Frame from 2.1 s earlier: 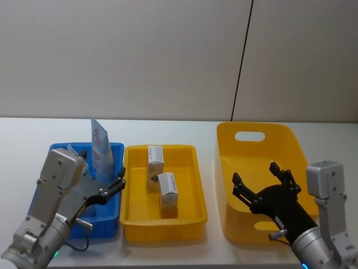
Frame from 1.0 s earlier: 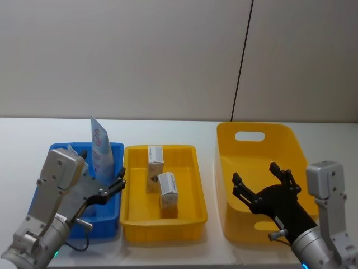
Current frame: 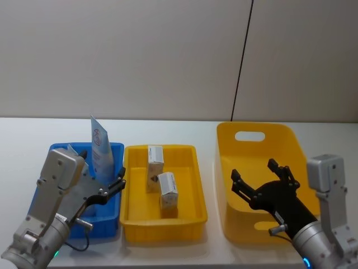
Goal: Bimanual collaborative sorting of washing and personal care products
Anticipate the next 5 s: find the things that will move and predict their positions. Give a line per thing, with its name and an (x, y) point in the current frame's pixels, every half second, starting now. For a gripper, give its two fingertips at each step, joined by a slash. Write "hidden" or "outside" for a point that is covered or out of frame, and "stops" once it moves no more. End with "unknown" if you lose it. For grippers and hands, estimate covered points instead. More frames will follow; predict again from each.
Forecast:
robot's right gripper: (233, 172)/(269, 161) (224, 168)/(259, 158) (207, 168)/(241, 158) (189, 172)/(222, 160) (174, 180)/(205, 166) (165, 187)/(196, 172) (159, 192)/(188, 176) (153, 200)/(182, 183) (156, 201)/(184, 184) (160, 199)/(183, 185) (168, 195)/(178, 189)

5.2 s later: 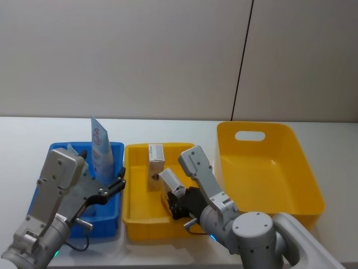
small white carton: (173, 191) (173, 191) (172, 188) (181, 159) (220, 146) (257, 155) (282, 165) (285, 191) (275, 211) (270, 214) (270, 214)
robot's left gripper: (87, 153)/(123, 171) (87, 153)/(123, 171) (87, 153)/(123, 171) (87, 153)/(123, 171) (87, 153)/(123, 171) (87, 153)/(123, 171) (87, 153)/(123, 171) (87, 153)/(123, 171) (87, 152)/(123, 171) (84, 150)/(120, 167) (76, 147)/(113, 161)
robot's right gripper: (170, 194)/(177, 190) (170, 194)/(177, 190) (169, 190)/(176, 186) (178, 160)/(185, 156) (218, 136)/(226, 133) (255, 160)/(263, 158) (282, 166)/(290, 165) (287, 165)/(302, 162) (281, 165)/(314, 160) (280, 166)/(317, 160) (280, 166)/(317, 160)

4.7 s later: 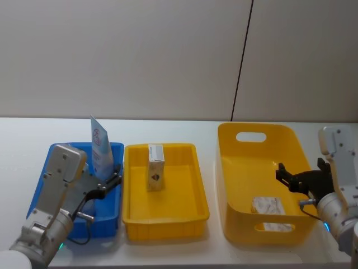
robot's left gripper: (82, 151)/(118, 167) (72, 146)/(110, 159) (67, 151)/(105, 162) (68, 156)/(104, 167) (70, 162)/(105, 173) (72, 162)/(106, 173) (72, 160)/(105, 172) (77, 161)/(101, 170) (82, 163)/(96, 168) (84, 164)/(93, 168) (84, 165)/(93, 168)

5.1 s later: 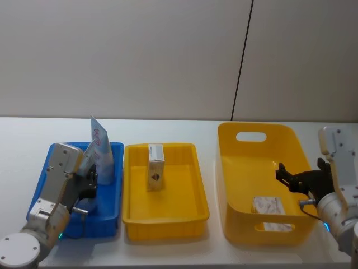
light blue and white tube: (87, 178) (87, 178) (88, 173) (94, 150) (105, 126) (127, 110) (147, 109) (154, 110) (155, 110) (157, 110) (158, 111)
robot's left gripper: (84, 165)/(93, 168) (84, 165)/(93, 168) (86, 161)/(94, 164) (93, 135)/(101, 139) (103, 110)/(112, 114) (127, 95)/(136, 99) (148, 95)/(157, 100) (152, 95)/(161, 100) (154, 95)/(163, 100) (156, 96)/(165, 101) (158, 97)/(166, 102)
robot's right gripper: (280, 166)/(317, 160) (280, 166)/(317, 160) (280, 166)/(317, 160) (280, 166)/(317, 160) (279, 165)/(316, 159) (262, 159)/(297, 147) (232, 153)/(264, 136) (196, 151)/(224, 128) (166, 150)/(191, 123) (155, 148)/(179, 120) (148, 146)/(171, 117)

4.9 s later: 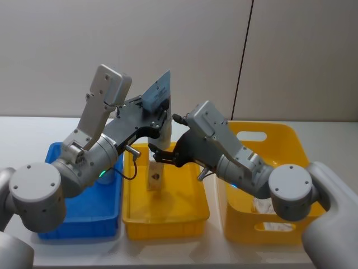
light blue and white tube: (158, 110) (159, 111) (159, 112) (159, 112) (158, 111) (178, 109) (212, 106) (242, 106) (252, 121) (263, 136) (268, 152)
robot's left gripper: (158, 97)/(166, 102) (158, 98)/(167, 103) (158, 98)/(167, 103) (158, 98)/(167, 104) (153, 94)/(174, 106) (147, 90)/(180, 111) stops
robot's right gripper: (149, 146)/(172, 117) (142, 141)/(166, 113) (144, 133)/(158, 115) (146, 128)/(155, 118) (147, 128)/(155, 119) (160, 124)/(166, 117) (199, 117)/(206, 112) (239, 121)/(246, 117) (255, 136)/(261, 132) (263, 153)/(269, 149) (272, 169)/(277, 165)

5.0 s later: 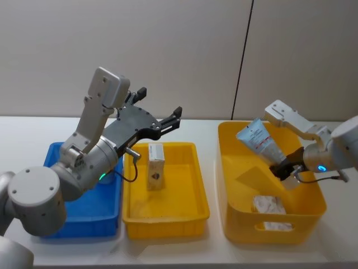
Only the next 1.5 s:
light blue and white tube: (268, 152) (271, 155) (270, 154) (264, 173)
robot's right gripper: (272, 169)/(277, 165) (277, 172)/(281, 167) (276, 171)/(281, 164) (271, 176)/(286, 159)

